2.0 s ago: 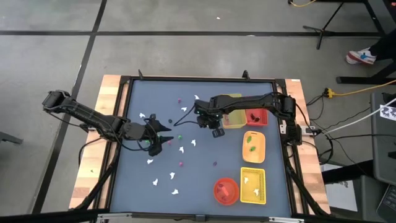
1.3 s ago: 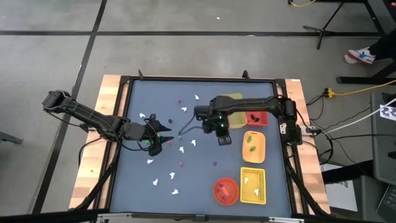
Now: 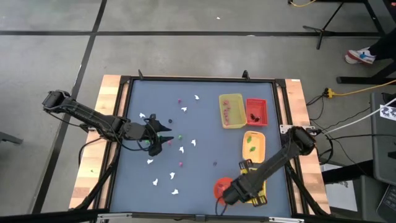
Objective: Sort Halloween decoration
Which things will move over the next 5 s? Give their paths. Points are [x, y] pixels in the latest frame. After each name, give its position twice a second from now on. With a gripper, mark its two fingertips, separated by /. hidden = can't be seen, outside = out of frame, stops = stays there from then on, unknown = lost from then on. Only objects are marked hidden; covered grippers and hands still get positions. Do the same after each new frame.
robot's left gripper: [173, 131]/[174, 138] [173, 131]/[174, 138] [173, 131]/[174, 138] [173, 131]/[174, 138] [174, 134]/[176, 141] [175, 137]/[176, 144] [172, 137]/[174, 144] [171, 139]/[173, 145] stops
robot's right gripper: [256, 183]/[255, 181] [259, 187]/[257, 182] [260, 189]/[256, 180] [260, 189]/[256, 180] [258, 187]/[255, 177] [250, 170]/[246, 161] [248, 157]/[246, 147] [250, 153]/[249, 142] stops

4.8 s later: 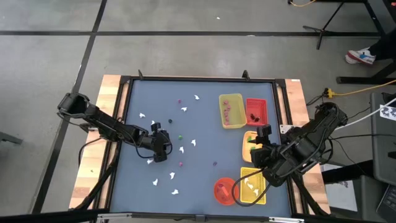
small pink decoration: hidden hidden hidden hidden [190, 132] [203, 121] [217, 110] [220, 110] [224, 110] [228, 110] [228, 109]
robot's left gripper: [170, 140]/[171, 145] [170, 142]/[171, 144] [171, 143]/[171, 144] [178, 142]/[178, 143] [194, 130]/[194, 131] [207, 109]/[207, 110] [218, 109]/[218, 110] [230, 111]/[230, 112] [229, 113]/[229, 114] [228, 109]/[228, 110] [227, 107]/[229, 110]
robot's right gripper: [250, 152]/[249, 142] [250, 152]/[249, 142] [252, 148]/[251, 138] [248, 142]/[248, 132] [239, 148]/[238, 139] [234, 150]/[233, 141] stops

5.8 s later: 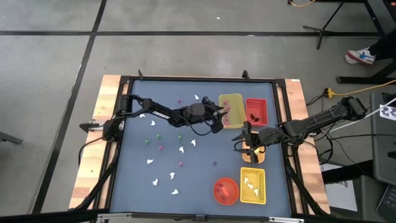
robot's left gripper: [226, 108]/[228, 112] [226, 114]/[228, 118] [217, 123]/[219, 128] [199, 132]/[201, 136] [181, 135]/[184, 139] [177, 137]/[179, 141] [178, 135]/[180, 139] [181, 136]/[183, 140] [186, 132]/[188, 135] stops

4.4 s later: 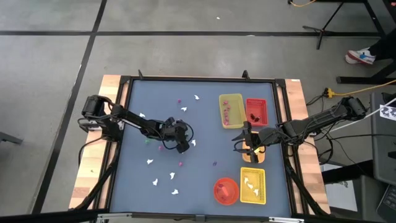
small green decoration: hidden hidden hidden [210, 131] [213, 134] [214, 138] stops
robot's left gripper: [186, 133]/[188, 136] [186, 135]/[187, 135] [191, 134]/[192, 134] [207, 131]/[207, 132] [213, 134]/[214, 135] [215, 141]/[215, 141] stops
robot's right gripper: [233, 150]/[232, 141] [233, 150]/[232, 141] [233, 150]/[232, 141] [233, 150]/[231, 141] [228, 146]/[227, 137] [220, 149]/[219, 141] [217, 147]/[216, 139] stops

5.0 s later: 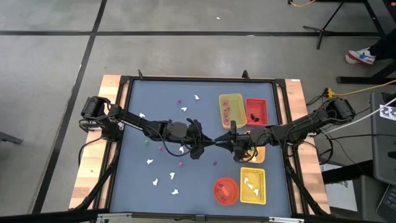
small green decoration: [215, 141] [215, 141] [214, 141] [220, 140] [237, 146] [247, 150] [248, 152] [250, 155] stops
robot's left gripper: [215, 142]/[215, 143] [215, 142]/[215, 143] [214, 140]/[215, 144] [214, 140]/[215, 144] [214, 140]/[215, 145] [214, 140]/[215, 145] [214, 140]/[215, 145] [214, 140]/[215, 145] [214, 140]/[215, 145] [214, 142]/[214, 147] [206, 138]/[206, 144]
robot's right gripper: [216, 144]/[215, 140] [215, 143]/[215, 142] [216, 142]/[215, 141] [224, 141]/[224, 140] [241, 147]/[240, 146] [250, 152]/[250, 151] [250, 153]/[250, 152] [251, 156]/[249, 149] [251, 156]/[248, 148] [245, 155]/[244, 146] [234, 148]/[234, 138]

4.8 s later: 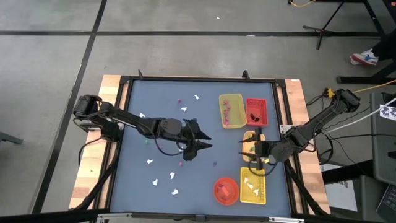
white ghost decoration: hidden [194, 142] [194, 142] [194, 142] [194, 142] [193, 142] [193, 142] [193, 142] [194, 143] [196, 144] [218, 167]
robot's left gripper: [212, 140]/[212, 146] [195, 136]/[195, 142] [183, 130]/[183, 137] stops
robot's right gripper: [239, 152]/[239, 142] [222, 145]/[223, 136] [203, 142]/[205, 133] [192, 144]/[195, 136] [191, 142]/[195, 135] [192, 145]/[194, 138] [192, 145]/[194, 140] [192, 144]/[193, 141] [192, 144]/[193, 142] [195, 145]/[195, 143] [218, 169]/[218, 167]

